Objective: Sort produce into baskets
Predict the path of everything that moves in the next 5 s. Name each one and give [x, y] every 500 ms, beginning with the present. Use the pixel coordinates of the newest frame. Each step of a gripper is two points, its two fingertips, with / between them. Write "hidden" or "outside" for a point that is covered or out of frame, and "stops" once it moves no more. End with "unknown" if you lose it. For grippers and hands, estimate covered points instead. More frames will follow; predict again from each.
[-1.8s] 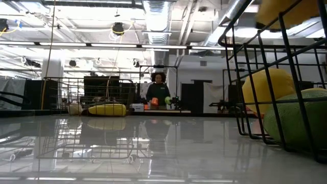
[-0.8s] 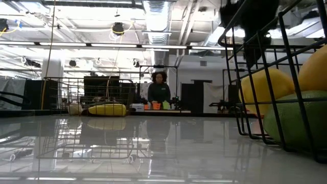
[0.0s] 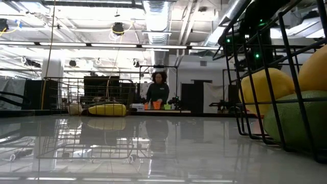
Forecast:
robot's right gripper: [263, 96]/[272, 87] [263, 106]/[275, 98] [255, 110]/[269, 103] [250, 97]/[266, 93] [248, 96]/[265, 95] [240, 99]/[256, 97] [235, 92]/[248, 90] [245, 92]/[259, 88] [249, 95]/[263, 92] [249, 94]/[264, 92] [247, 97]/[262, 95]

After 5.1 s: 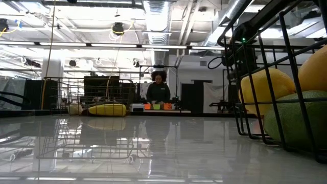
yellow lemon: [268, 92] [268, 92] [268, 92] [268, 92] [268, 92] [268, 92] [267, 92] [266, 92] [261, 93] stops
robot's left gripper: outside [136, 20]/[140, 13] [158, 62]/[162, 58] [183, 74]/[187, 71] [188, 68]/[192, 67] [189, 65]/[193, 64] [191, 56]/[195, 54] stops
robot's right gripper: [248, 96]/[263, 94] [223, 66]/[235, 68] [209, 68]/[220, 72] [209, 67]/[218, 67] [215, 71]/[226, 71] [238, 90]/[251, 85] [250, 107]/[261, 99] [256, 97]/[267, 87] [264, 98]/[275, 88] [263, 94]/[275, 85] [252, 89]/[258, 79]

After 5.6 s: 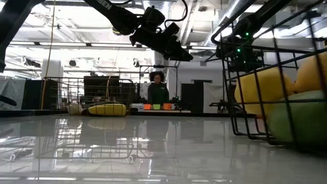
black wire fruit basket: [278, 83] [279, 83] [280, 82] [281, 82] [281, 82] [283, 81] [286, 79] stops
yellow-orange mango: [315, 77] [316, 78] [318, 78] [320, 79] [320, 79] [322, 79] [324, 80] stops
yellow lemon: [265, 91] [268, 91] [270, 91] [272, 90] [272, 90] [277, 90] [283, 90] [287, 90] stops
green avocado: [301, 120] [303, 120] [306, 120] [308, 120] [308, 120] [310, 120] [313, 120] stops
robot's right gripper: [256, 87]/[260, 77] [259, 90]/[264, 80] [258, 90]/[261, 81] [247, 85]/[250, 75] [242, 76]/[247, 65] [244, 90]/[247, 79] [247, 95]/[249, 84] [246, 86]/[253, 76] [248, 89]/[257, 81] [251, 86]/[264, 81] [260, 96]/[273, 91]

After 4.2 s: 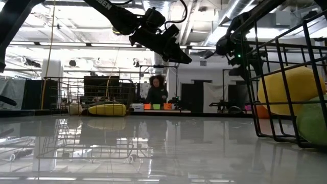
robot's left gripper: [189, 62]/[191, 61] [189, 63]/[191, 61] [188, 60]/[190, 59] [188, 60]/[190, 58] [186, 63]/[187, 61] [185, 59]/[186, 56] [181, 60]/[183, 58] [183, 59]/[185, 56] [179, 59]/[180, 56] [178, 52]/[178, 47] [177, 51]/[176, 47]
robot's right gripper: [251, 84]/[261, 77] [255, 86]/[269, 81] [257, 97]/[271, 92] [259, 95]/[274, 91] [257, 84]/[271, 81] [263, 104]/[277, 97] [257, 97]/[271, 90] [262, 95]/[277, 91] [240, 93]/[254, 95] [286, 72]/[290, 87] [267, 13]/[268, 40]

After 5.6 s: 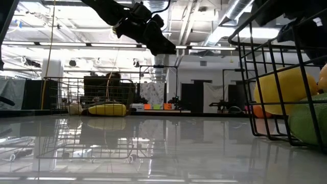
black wire fruit basket: [287, 79] [278, 78] [268, 77] [252, 80] [236, 84] [226, 86] stops
yellow-orange mango: [324, 81] hidden hidden hidden hidden [188, 94] hidden hidden hidden hidden hidden
yellow lemon: [285, 91] [251, 95] [217, 99] [209, 99] [200, 98] [196, 98] [198, 99] stops
green avocado: [311, 119] [268, 117] [226, 116] [213, 114] [201, 113] [194, 112] stops
red pomegranate: hidden hidden [258, 104] [225, 104] [191, 104] [171, 104] stops
red tomato with green stem: hidden hidden [317, 107] [283, 107] [249, 107] [228, 107] stops
robot's left gripper: [176, 53]/[176, 48] [172, 45]/[171, 41] [163, 40]/[163, 36] [157, 39]/[157, 36] [157, 39]/[157, 35] [160, 36]/[159, 31] [163, 34]/[162, 30] [163, 35]/[162, 31] [162, 36]/[161, 33] stops
robot's right gripper: outside/[321, 66] [313, 65]/[311, 66] [262, 77]/[259, 78] [206, 75]/[205, 75] [199, 78]/[197, 79] [221, 63]/[225, 65] [240, 89]/[251, 89] [235, 96]/[245, 94] [240, 101]/[255, 98] [246, 106]/[263, 102] [238, 96]/[254, 93]

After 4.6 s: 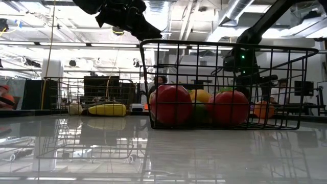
small orange fruit: [264, 109] hidden [248, 109] [249, 109] hidden hidden hidden hidden hidden hidden hidden
robot's left gripper: [162, 37]/[161, 33] [161, 38]/[161, 34] [160, 41]/[159, 38] [158, 42]/[158, 39] [158, 43]/[157, 40] [158, 42]/[158, 38] [158, 42]/[157, 39] [164, 69]/[164, 67] [171, 70]/[171, 70] [177, 81]/[180, 80] [180, 90]/[184, 89]
robot's right gripper: [247, 106]/[264, 102] [237, 96]/[253, 93] [227, 112]/[241, 110] [227, 102]/[239, 100] [229, 98]/[242, 95] [224, 110]/[237, 107] [213, 100]/[226, 100] [201, 95]/[212, 98] [198, 93]/[207, 97] [203, 94]/[213, 96] [198, 95]/[208, 99]

